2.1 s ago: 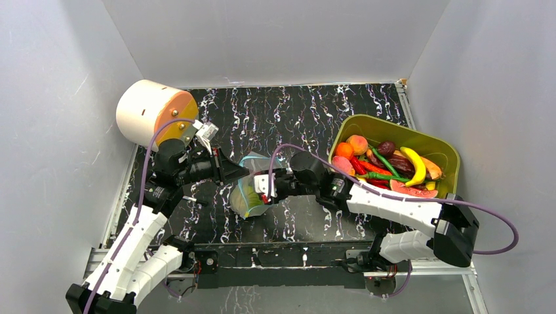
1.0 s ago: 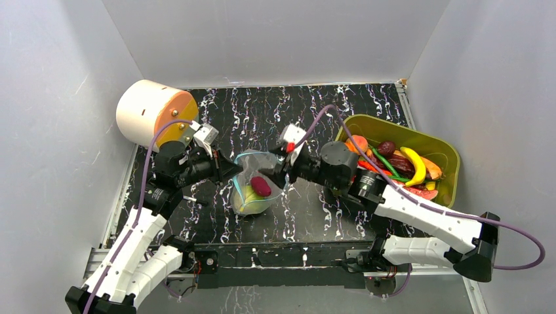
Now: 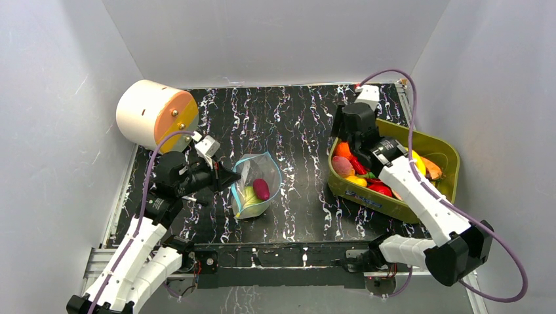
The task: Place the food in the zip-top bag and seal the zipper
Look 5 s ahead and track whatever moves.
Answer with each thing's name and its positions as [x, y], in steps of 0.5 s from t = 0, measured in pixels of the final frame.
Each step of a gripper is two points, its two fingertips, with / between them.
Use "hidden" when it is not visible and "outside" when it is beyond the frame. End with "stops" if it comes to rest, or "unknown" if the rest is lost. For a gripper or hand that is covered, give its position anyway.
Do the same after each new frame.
clear zip-top bag: [256, 185] [256, 185] [256, 185] [256, 185] [256, 185] [256, 185] [257, 185] [257, 183] [257, 174] [254, 168] [254, 173]
purple sweet potato: [261, 189] [261, 190] [261, 191] [261, 191] [261, 191] [261, 191] [261, 191] [262, 190] [258, 183] stops
pale green cabbage: [249, 200] [249, 200] [249, 200] [249, 200] [249, 200] [249, 200] [249, 200] [249, 200] [245, 195] [240, 186] [241, 186]
orange: [344, 151] [344, 151] [344, 151] [346, 153] [348, 153] [351, 152] [354, 150] [356, 145] [346, 132] [304, 141] [267, 158]
left gripper: [241, 175]/[240, 178] [241, 175]/[240, 178] [241, 175]/[240, 178] [241, 175]/[240, 178] [241, 175]/[240, 178] [241, 175]/[240, 178] [241, 175]/[240, 178] [243, 173]/[242, 175] [242, 158]/[242, 160] stops
right gripper: [332, 136]/[344, 132] [346, 144]/[358, 148] [341, 147]/[355, 155] [340, 148]/[355, 157] [342, 149]/[356, 156] [345, 147]/[359, 154] [349, 144]/[363, 152] [351, 140]/[363, 149] [340, 125]/[348, 140] [300, 135]/[307, 147] [262, 154]/[269, 166]

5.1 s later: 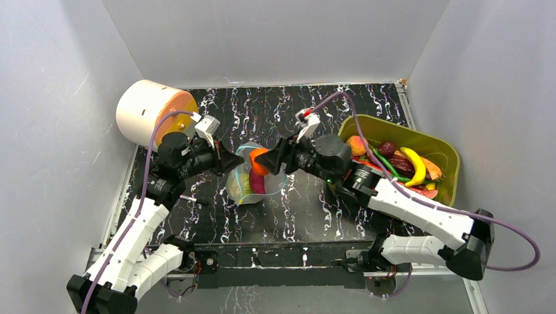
orange: [261, 161] [257, 167] [252, 179] [245, 190] [246, 193] stops
left gripper: [244, 159]/[243, 161] [246, 159]/[245, 161] [244, 158]/[243, 161] [241, 161]/[240, 163] [240, 167]/[239, 170] [239, 171]/[238, 174] stops
right gripper: [255, 157]/[263, 169] [250, 163]/[259, 175] [248, 168]/[259, 183] [260, 161]/[272, 176] [296, 150]/[308, 159] [329, 144]/[341, 149] [357, 146]/[372, 147] [369, 151]/[387, 151] [372, 154]/[391, 152] [372, 153]/[389, 152] [368, 149]/[384, 151]

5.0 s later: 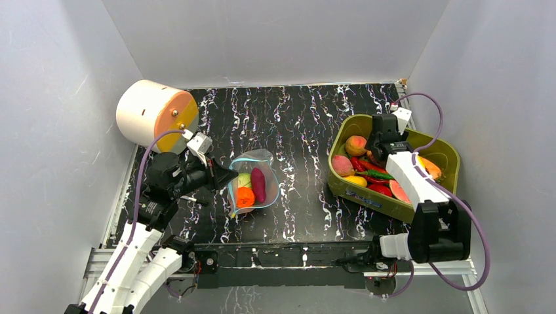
clear zip-top bag: [254, 181] [253, 177] [241, 163] [244, 168] [246, 170] [247, 171] [246, 171] [247, 172] [249, 173] [251, 177] [252, 179]
purple sweet potato: [258, 185] [258, 182] [243, 166] [247, 171] [250, 173] [255, 174] stops
pale green cabbage: [244, 184] [243, 182] [228, 163] [232, 170] [231, 176] [232, 180] [233, 181] [234, 183] [235, 183] stops
orange: [245, 197] [244, 194] [229, 176] [232, 180] [236, 184] [246, 186] [249, 188] [249, 189] [250, 189] [249, 193] [249, 194]
dark maroon plum: hidden hidden hidden [279, 151] [261, 165] [254, 165] [252, 167] [251, 169] [254, 172] [255, 179] [258, 183]
left gripper: [238, 173]/[237, 175] [236, 163]/[235, 166] [228, 145]/[227, 148] [238, 154]/[237, 157] [243, 158]/[242, 160] [246, 159]/[245, 162] [246, 160]/[245, 162] [243, 160]/[242, 163] [239, 163]/[238, 166] [237, 169]/[236, 172] [238, 172]/[237, 174]
right gripper: [368, 149]/[384, 151] [361, 139]/[375, 143] [335, 136]/[345, 144] [290, 146]/[290, 157] [261, 162]/[259, 175] [254, 159]/[254, 174] [248, 159]/[254, 177] [253, 158]/[260, 180] [269, 155]/[278, 173] [312, 146]/[325, 149] [342, 139]/[357, 143]

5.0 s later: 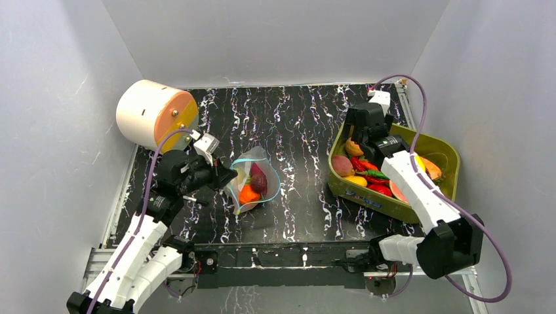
orange-pink peach: [356, 145] [356, 145] [358, 144] [359, 144] [361, 143] [369, 134] [344, 126] [281, 151] [266, 161] [254, 170] [248, 173]
left gripper: [238, 172]/[237, 174] [237, 172]/[236, 174] [237, 172]/[236, 174] [237, 172]/[236, 174] [237, 172]/[236, 174] [237, 171]/[236, 173] [239, 157]/[238, 160] stops
right gripper: [343, 139]/[358, 143] [346, 147]/[365, 151] [347, 147]/[365, 152] [348, 147]/[365, 152] [350, 146]/[366, 151] [357, 138]/[371, 146] [335, 123]/[341, 140] [281, 143]/[276, 159] [264, 152]/[263, 171] [249, 161]/[253, 183] [243, 162]/[250, 189]

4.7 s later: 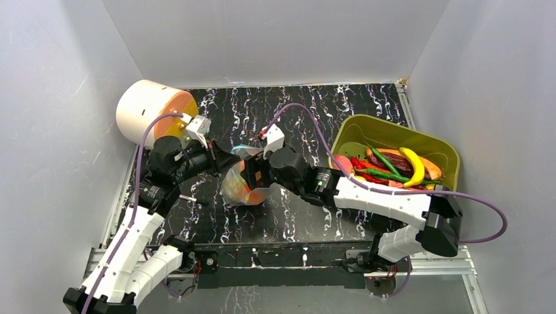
pale green cabbage: [235, 185] [234, 184] [234, 183] [234, 183] [236, 183] [239, 182] [242, 181] [245, 180] stops
dark maroon plum: hidden hidden hidden [260, 183] [259, 179] [257, 174] [255, 168] [258, 169] stops
orange-pink peach: [249, 173] [247, 173] [246, 172] [244, 172] [245, 168] [246, 163] [247, 159] [251, 156] [256, 158] stops
left gripper: [241, 157]/[240, 160] [240, 158]/[239, 160] [239, 157]/[238, 159] [238, 156]/[237, 159] [238, 159]/[237, 161] [238, 162]/[237, 165] [239, 165]/[238, 168] [239, 168]/[238, 170] stops
right gripper: [244, 164]/[249, 187] [246, 162]/[253, 189] [259, 162]/[263, 187] [269, 163]/[272, 186] [273, 160]/[279, 176] [278, 153]/[286, 163] [283, 146]/[294, 150] [316, 130]/[330, 133] [343, 133]/[358, 134] [359, 141]/[374, 139] [371, 148]/[388, 146]

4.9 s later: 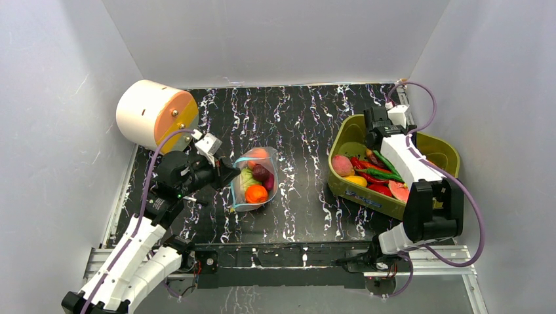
yellow banana: hidden hidden hidden hidden hidden hidden [381, 103] [355, 102] [318, 122] [281, 148] [264, 171]
left gripper: [241, 170]/[240, 173] [241, 170]/[240, 173] [242, 171]/[241, 173] [241, 172]/[240, 174] [240, 172]/[239, 174] [241, 170]/[240, 173] [243, 164]/[242, 166] [245, 151]/[244, 154] [246, 144]/[245, 146] [248, 146]/[247, 149] [251, 152]/[250, 154]
right gripper: [370, 147]/[387, 146] [379, 151]/[394, 149] [387, 154]/[400, 153] [388, 154]/[400, 153] [393, 148]/[404, 148] [392, 131]/[399, 135] [379, 113]/[384, 123] [351, 110]/[358, 121] [315, 129]/[322, 135] [280, 152]/[283, 159] [265, 172]/[264, 180]

